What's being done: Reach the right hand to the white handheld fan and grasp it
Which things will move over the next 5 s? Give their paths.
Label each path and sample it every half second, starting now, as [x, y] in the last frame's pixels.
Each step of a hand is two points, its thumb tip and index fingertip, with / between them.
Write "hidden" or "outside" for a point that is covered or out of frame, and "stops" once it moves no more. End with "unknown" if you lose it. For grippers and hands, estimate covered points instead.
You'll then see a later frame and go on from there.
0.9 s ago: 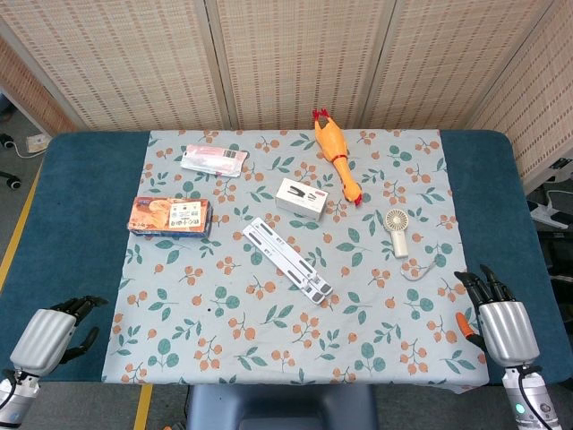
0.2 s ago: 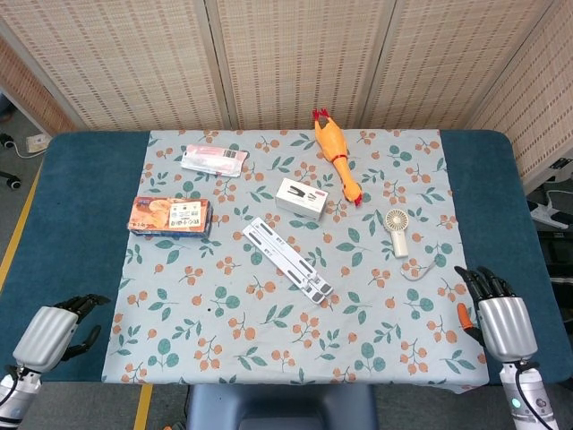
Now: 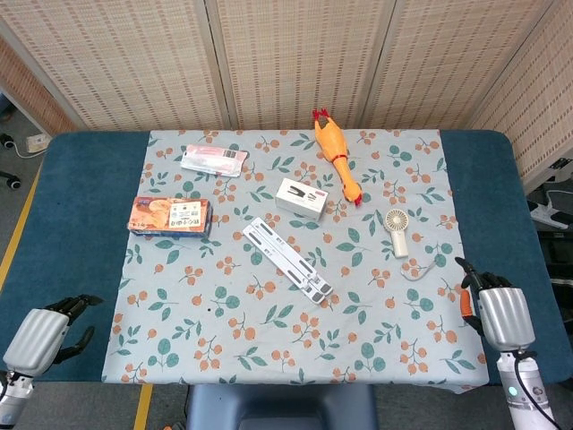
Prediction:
right robot hand: [465, 290]/[456, 259] [449, 262]/[437, 233] [416, 260]/[406, 233] [415, 261]/[406, 238] [420, 258]/[411, 234] [416, 258]/[407, 234] [413, 258]/[403, 236] [413, 254]/[404, 232] [410, 256]/[400, 232] [412, 256]/[403, 231] [414, 257]/[406, 231]

